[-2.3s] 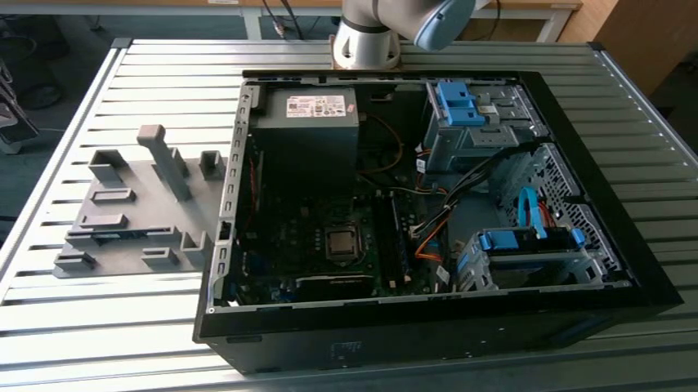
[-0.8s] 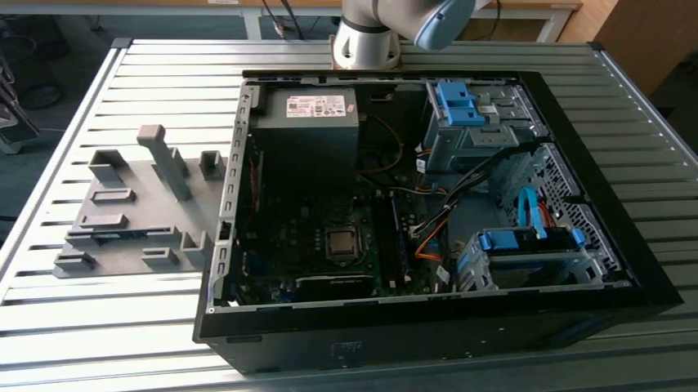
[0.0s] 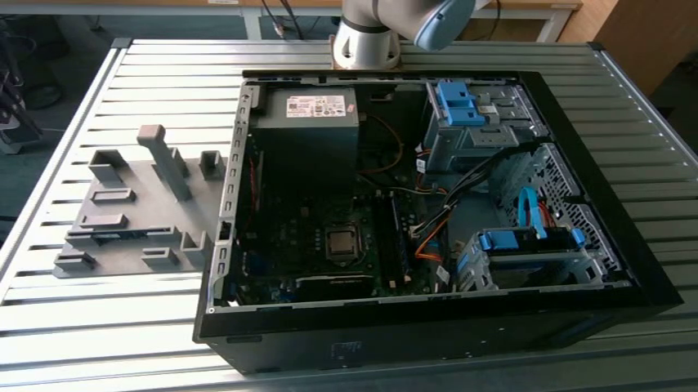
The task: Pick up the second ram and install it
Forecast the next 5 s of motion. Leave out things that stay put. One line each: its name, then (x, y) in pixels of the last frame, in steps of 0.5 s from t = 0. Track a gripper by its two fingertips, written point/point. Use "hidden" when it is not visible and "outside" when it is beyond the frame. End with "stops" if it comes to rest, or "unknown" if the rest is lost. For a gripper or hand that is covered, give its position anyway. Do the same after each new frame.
gripper: (34, 139)/(34, 140) (37, 140)/(37, 140) (41, 139)/(41, 139) (43, 140)/(43, 141) (45, 141)/(45, 142) (46, 142)/(46, 142) (46, 142)/(46, 142) (46, 142)/(46, 142) (48, 139)/(44, 145) stops

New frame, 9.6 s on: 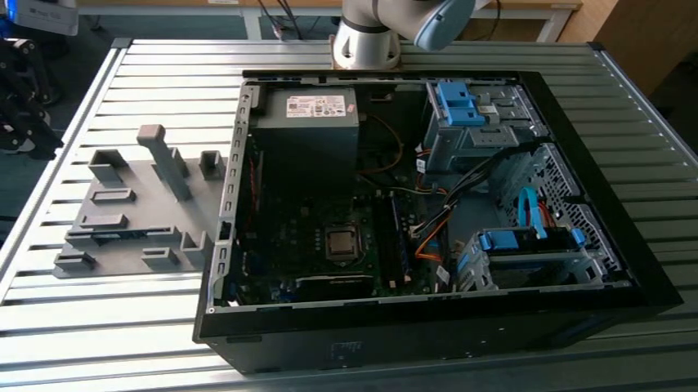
gripper: (56, 148)/(50, 159) (57, 149)/(51, 160) (57, 150)/(51, 160) (58, 150)/(52, 161) (59, 151)/(53, 162) (59, 152)/(53, 163) (61, 155)/(55, 166) (63, 158)/(57, 168) stops

